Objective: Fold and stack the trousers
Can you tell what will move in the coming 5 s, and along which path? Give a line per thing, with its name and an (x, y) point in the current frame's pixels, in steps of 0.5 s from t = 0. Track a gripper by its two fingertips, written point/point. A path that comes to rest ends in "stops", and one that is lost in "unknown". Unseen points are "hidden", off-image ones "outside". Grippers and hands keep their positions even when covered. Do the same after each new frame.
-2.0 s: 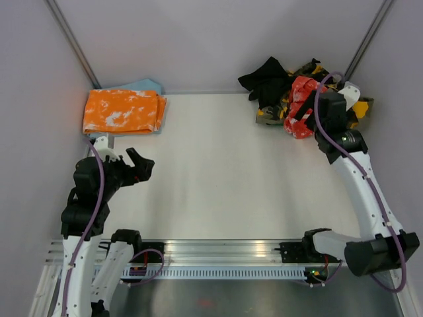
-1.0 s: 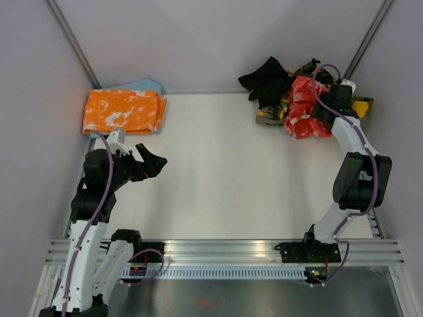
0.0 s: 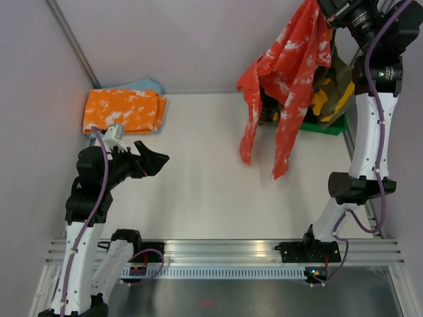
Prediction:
red and white tie-dye trousers: (288, 78) (210, 155) (218, 220) (225, 222) (229, 222) stops
green and yellow camouflage trousers: (317, 92) (299, 119) (301, 120) (298, 120) (297, 120) (300, 113) (312, 67) (299, 94) (300, 101) stops
black trousers: (274, 92) (283, 89) (283, 89) (283, 89) (283, 89) (282, 89) (277, 89) (272, 90) stops
robot's left gripper: (150, 157)/(167, 156) (136, 145)/(157, 142) (132, 151)/(153, 146) (142, 155)/(161, 150) (145, 153)/(164, 147) (146, 151)/(165, 146) (147, 150)/(166, 145) (148, 151)/(167, 145) (154, 151)/(172, 148) (169, 193)/(187, 186) (178, 205)/(193, 197)
robot's right gripper: outside (237, 92)/(237, 92) (220, 170)/(239, 164) (299, 106)/(319, 117) (295, 119)/(312, 129) (308, 113)/(308, 113) (336, 10)/(336, 10) (297, 77)/(297, 77) (301, 53)/(321, 58) (239, 162)/(256, 161) (237, 191)/(252, 191)

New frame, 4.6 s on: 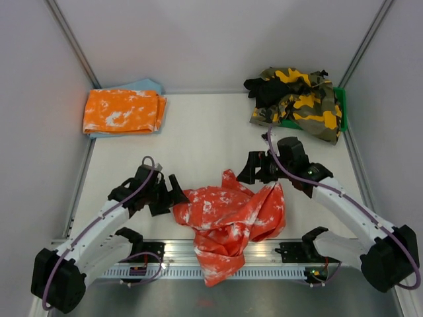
red and white tie-dye trousers: (229, 222) (231, 224) (205, 167) (207, 176) (209, 187) (210, 190) (210, 190) (212, 187) (216, 182) (233, 168) (238, 172)
robot's left gripper: (170, 210)/(188, 201) (185, 201)/(189, 199) (184, 111)/(184, 111) (175, 78)/(175, 78) (187, 169)/(187, 169) (193, 165)/(193, 165) (191, 168)/(191, 168) (165, 149)/(185, 154) (161, 163)/(180, 159) (176, 172)/(193, 169) (207, 180)/(223, 183)
robot's right gripper: (237, 178)/(253, 177) (236, 188)/(252, 187) (227, 149)/(245, 147) (233, 116)/(253, 113) (228, 145)/(244, 141) (207, 159)/(218, 147) (194, 164)/(196, 158) (206, 162)/(206, 162) (248, 138)/(248, 138) (311, 135)/(311, 135) (300, 137)/(300, 137)

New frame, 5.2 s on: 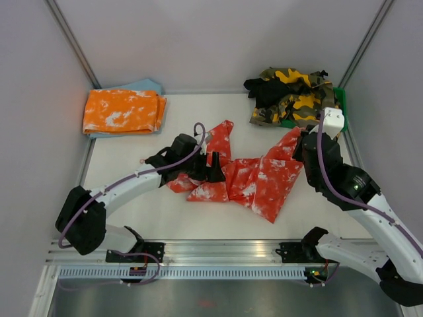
red and white tie-dye trousers: (239, 174) (235, 169) (217, 150) (213, 156) (216, 170) (213, 178) (213, 179) stops
robot's left gripper: (209, 175)/(225, 179) (226, 177)/(226, 177) (187, 107)/(187, 107) (197, 145)/(197, 145) (253, 211)/(253, 211) (237, 198)/(255, 214) (142, 173)/(160, 159) (128, 191)/(140, 173) (133, 193)/(144, 177) (134, 193)/(145, 176) (135, 190)/(146, 175)
robot's right gripper: (300, 138)/(300, 138) (303, 140)/(303, 140) (276, 123)/(276, 123) (256, 114)/(278, 117) (267, 107)/(291, 111) (263, 119)/(285, 120) (203, 142)/(224, 135) (174, 179)/(190, 168) (176, 165)/(191, 156) (173, 169)/(188, 161) (187, 155)/(187, 155)

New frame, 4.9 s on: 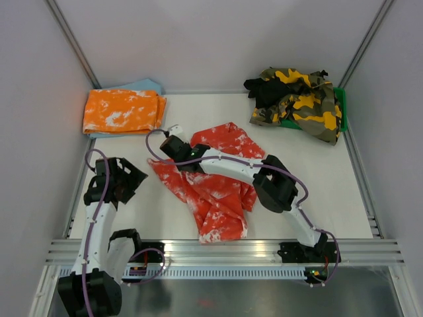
red and white tie-dye trousers: (213, 179) (228, 185) (243, 192) (245, 193) (246, 192) (255, 193) (260, 195) (262, 193) (263, 191) (261, 196) (261, 195)
robot's left gripper: (134, 192)/(146, 175) (147, 178)/(158, 165) (157, 167)/(174, 157) (172, 162)/(191, 158) (182, 161)/(201, 158) (188, 151)/(205, 147) (198, 144)/(211, 140) (201, 141)/(201, 141) (150, 124)/(150, 124) (132, 180)/(145, 164) (121, 184)/(132, 163)
robot's right gripper: (185, 160)/(185, 160) (293, 137)/(293, 137) (309, 142)/(331, 157) (267, 157)/(287, 164) (269, 154)/(273, 155) (319, 162)/(319, 162) (319, 173)/(320, 173) (320, 172)/(321, 173) (319, 167)/(319, 168) (313, 163)/(315, 166) (316, 128)/(334, 141)

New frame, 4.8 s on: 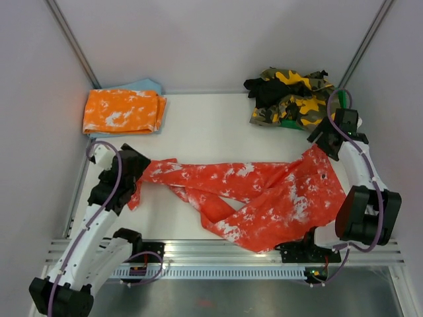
red and white tie-dye trousers: (261, 195) (261, 195) (261, 195) (261, 195) (261, 195) (261, 195) (261, 195) (261, 194) (247, 189) (245, 189) (243, 185)
robot's left gripper: (127, 175)/(142, 157) (124, 198)/(130, 177) (131, 193)/(133, 181) (119, 175)/(119, 175) (101, 161)/(116, 145) (115, 188)/(128, 172) (122, 174)/(129, 165) (127, 169)/(127, 169) (100, 141)/(100, 141) (102, 144)/(102, 144) (102, 138)/(102, 138)
robot's right gripper: (311, 141)/(327, 153) (311, 135)/(329, 148) (309, 137)/(327, 150) (312, 138)/(329, 152) (310, 143)/(327, 157) (300, 147)/(316, 161) (300, 144)/(316, 158) (305, 141)/(321, 156) (308, 146)/(324, 160) (307, 155)/(324, 168) (323, 163)/(323, 163)

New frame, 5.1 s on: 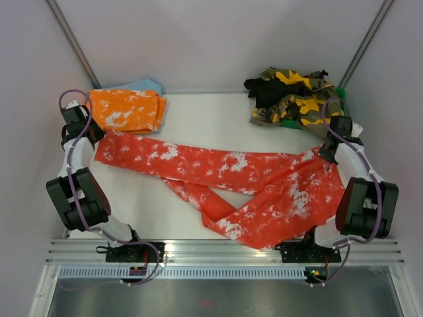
red and white tie-dye trousers: (243, 185) (233, 167) (238, 168) (240, 169) (240, 169) (240, 169) (237, 167) (232, 166) (231, 166) (231, 166) (225, 165)
robot's left gripper: (100, 134)/(100, 134) (93, 115)/(93, 115) (97, 137)/(108, 127) (118, 137)/(135, 124) (152, 184)/(164, 170) (158, 181)/(161, 178) (141, 161)/(141, 161) (125, 177)/(125, 177) (127, 184)/(143, 166) (140, 204)/(153, 185) (143, 183)/(143, 183)
robot's right gripper: (326, 158)/(327, 158) (334, 141)/(334, 141) (321, 134)/(339, 144) (323, 128)/(344, 142) (312, 149)/(332, 162) (317, 149)/(337, 163) (321, 151)/(342, 165) (313, 149)/(333, 162) (302, 150)/(321, 162) (303, 151)/(322, 163) (301, 154)/(320, 165)

